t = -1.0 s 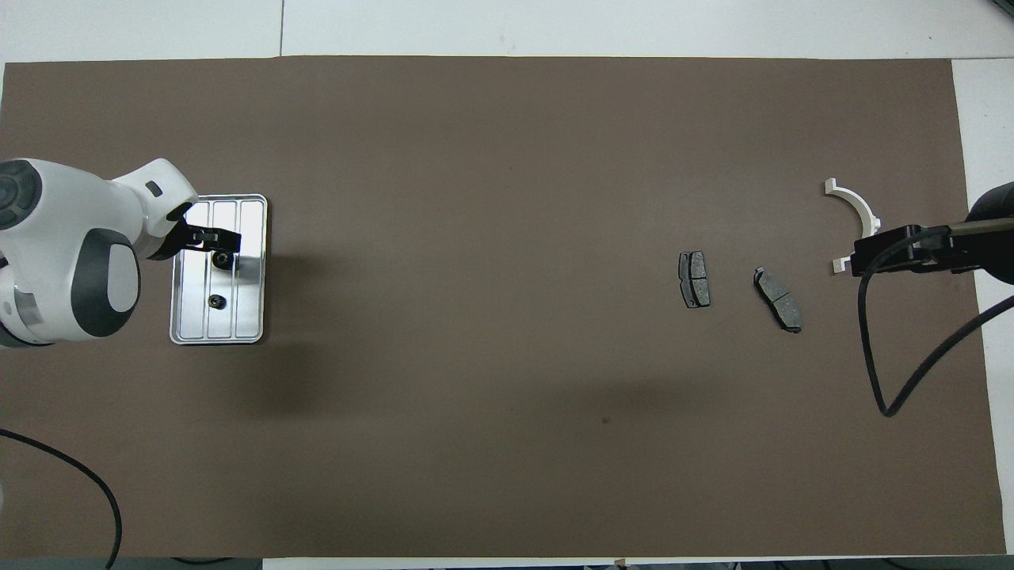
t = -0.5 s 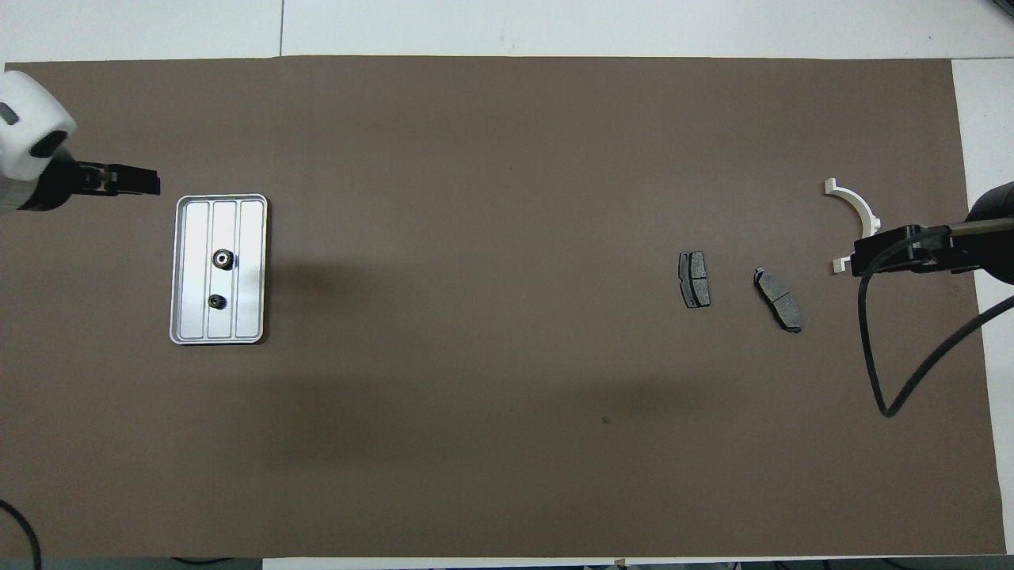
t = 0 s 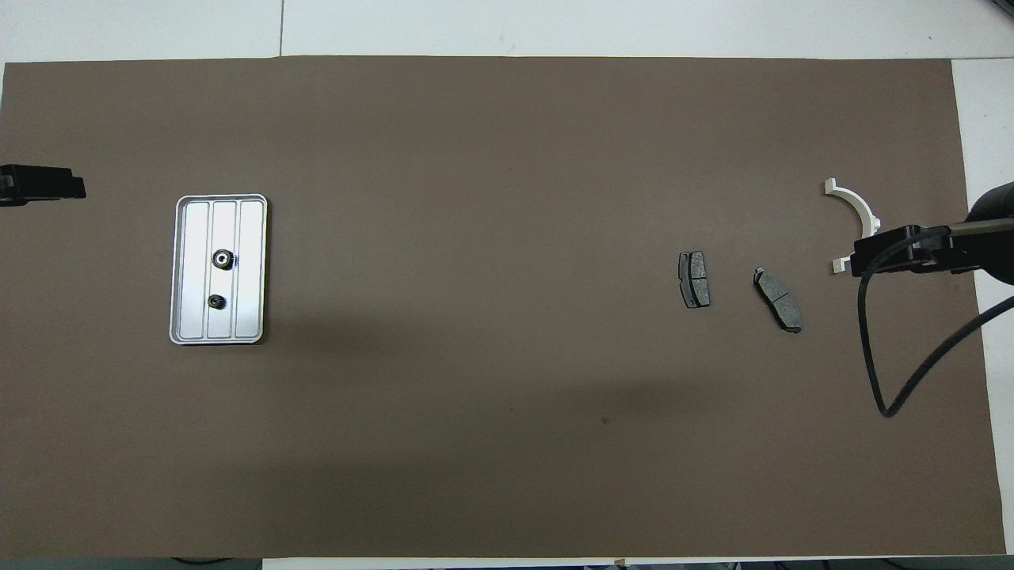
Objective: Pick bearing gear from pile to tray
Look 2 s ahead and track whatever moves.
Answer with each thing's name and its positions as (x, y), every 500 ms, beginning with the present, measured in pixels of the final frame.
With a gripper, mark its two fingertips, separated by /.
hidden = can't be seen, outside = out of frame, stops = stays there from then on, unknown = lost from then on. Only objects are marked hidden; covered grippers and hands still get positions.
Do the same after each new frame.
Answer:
robot's left gripper: (64, 204)/outside (93, 254)/(6, 261) (88, 274)/outside (93, 272)/(0, 274) (85, 271)/outside

